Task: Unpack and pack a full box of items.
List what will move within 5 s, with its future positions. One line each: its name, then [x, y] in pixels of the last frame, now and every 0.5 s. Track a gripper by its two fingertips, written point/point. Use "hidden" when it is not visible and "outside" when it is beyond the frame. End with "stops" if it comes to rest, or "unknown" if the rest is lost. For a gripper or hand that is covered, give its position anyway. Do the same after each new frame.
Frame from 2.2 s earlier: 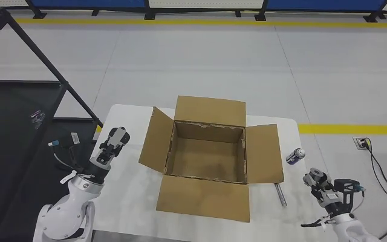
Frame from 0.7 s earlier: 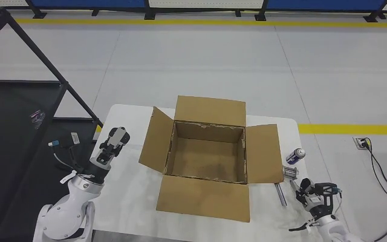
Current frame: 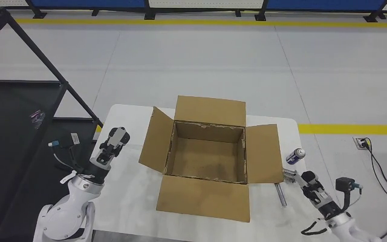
open cardboard box: [207, 156] [207, 156] [207, 156] [207, 156] [201, 155] stops
robot's left gripper: [122, 131]/[122, 129] [116, 130]/[117, 129] [112, 129]/[112, 128] [105, 134]/[103, 135] [105, 136]/[103, 137] [107, 138]/[104, 139] [112, 136]/[110, 139] [112, 136]/[110, 139] [113, 138]/[114, 139] stops
robot's right gripper: [294, 175]/[306, 173] [294, 171]/[301, 170] [280, 157]/[291, 160] [258, 150]/[275, 154] [250, 153]/[268, 155] [253, 149]/[270, 152] [298, 153]/[308, 156] [298, 153]/[307, 155] [305, 159]/[317, 151] [312, 165]/[331, 156] [307, 168]/[328, 155]

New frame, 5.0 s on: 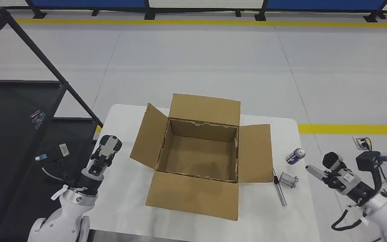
short silver metal cylinder: [288, 180] [288, 180] [288, 180] [288, 180] [292, 176] [294, 170] [284, 166] [273, 162] [267, 159] stops
robot's right gripper: [307, 168]/[328, 155] [294, 176]/[320, 154] [287, 194]/[306, 166] [286, 191]/[301, 169] [292, 182]/[298, 173] [303, 169]/[304, 167] [282, 168]/[282, 168] [284, 165]/[284, 165] [276, 162]/[276, 162] [275, 151]/[276, 150] [262, 163]/[284, 144]

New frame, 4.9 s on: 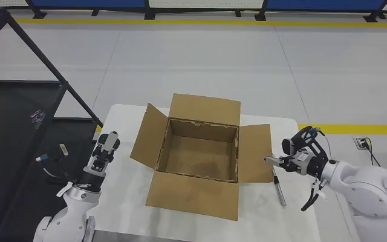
open cardboard box: [199, 154] [199, 154] [189, 154] [184, 152] stops
short silver metal cylinder: [267, 159] hidden [267, 159] [267, 159] [267, 159] [267, 159] [267, 159] [267, 159] [272, 151] [290, 132] [247, 149]
robot's left gripper: [111, 136]/[114, 134] [107, 138]/[109, 136] [106, 139]/[108, 137] [105, 141]/[107, 138] [115, 137]/[120, 134] [114, 137]/[120, 134] [114, 137]/[120, 134] [113, 137]/[119, 133] [114, 137]/[120, 133] [110, 136]/[115, 132] [90, 141]/[90, 138]
robot's right gripper: [265, 161]/[285, 143] [249, 169]/[273, 150] [240, 172]/[262, 151] [243, 156]/[267, 136] [274, 167]/[304, 146] [259, 173]/[286, 154] [255, 164]/[284, 153] [255, 163]/[281, 154] [264, 152]/[279, 147] [279, 135]/[296, 128] [231, 168]/[246, 151]

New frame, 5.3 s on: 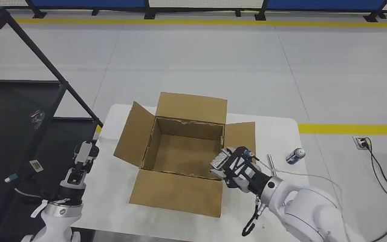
short silver metal cylinder: [221, 159] [208, 159] [193, 152] [188, 146] [188, 145] [187, 143] [187, 143] [190, 144] [191, 145] [189, 143] [189, 143]
robot's left gripper: [89, 145]/[87, 144] [89, 145]/[87, 144] [77, 151]/[73, 150] [75, 154]/[70, 153] [79, 150]/[75, 149] [91, 146]/[91, 145] [101, 145]/[102, 143] [108, 142]/[110, 140] [112, 141]/[115, 139] stops
robot's right gripper: [212, 168]/[226, 151] [210, 169]/[224, 152] [178, 152]/[191, 140] [187, 151]/[201, 143] [174, 148]/[202, 132] [171, 151]/[203, 129] [235, 148]/[275, 138] [266, 173]/[303, 168] [264, 176]/[301, 170] [264, 182]/[295, 179] [268, 180]/[285, 179]

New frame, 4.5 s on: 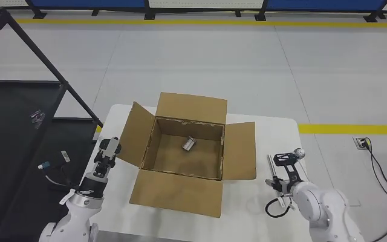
metal rod with black band: [276, 180] [276, 180] [276, 180] [277, 175] [282, 149] [245, 137] [195, 137] [198, 146] [199, 150] [200, 155] [200, 158]
robot's left gripper: [112, 141]/[115, 139] [112, 141]/[115, 139] [112, 141]/[115, 139] [112, 141]/[115, 139] [112, 141]/[115, 139] [112, 141]/[115, 139] [110, 141]/[113, 139] [95, 142]/[98, 138] [99, 140]/[102, 136] [103, 139]/[107, 134] [112, 135]/[118, 131]
robot's right gripper: [264, 182]/[295, 179] [268, 180]/[285, 179] [270, 178]/[282, 178] [273, 178]/[276, 178] [281, 155]/[282, 155] [242, 128]/[243, 128] [193, 139]/[194, 139] [200, 146]/[201, 146] [203, 152]/[207, 150] [190, 152]/[204, 145] [217, 138]/[244, 128]

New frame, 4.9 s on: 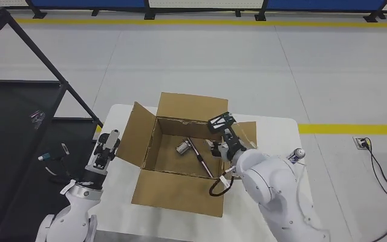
blue spray can: [296, 156] [296, 156] [296, 156] [295, 154] [280, 137] [225, 143] [202, 146] [205, 148] stops
robot's left gripper: [110, 136]/[116, 132] [116, 134]/[122, 131] [121, 134]/[129, 130] [120, 135]/[129, 131] [121, 136]/[130, 132] [111, 139]/[118, 135] [107, 141]/[112, 138] [111, 140]/[117, 137] [114, 139]/[120, 136] [90, 136]/[97, 129] [104, 142]/[115, 131]
robot's right gripper: [204, 143]/[224, 133] [277, 128]/[317, 134] [283, 146]/[315, 157] [290, 147]/[304, 151] [285, 127]/[295, 129] [207, 138]/[216, 134] [194, 143]/[202, 140] [200, 145]/[208, 142] [194, 147]/[214, 141] [186, 149]/[217, 138] [188, 160]/[222, 144]

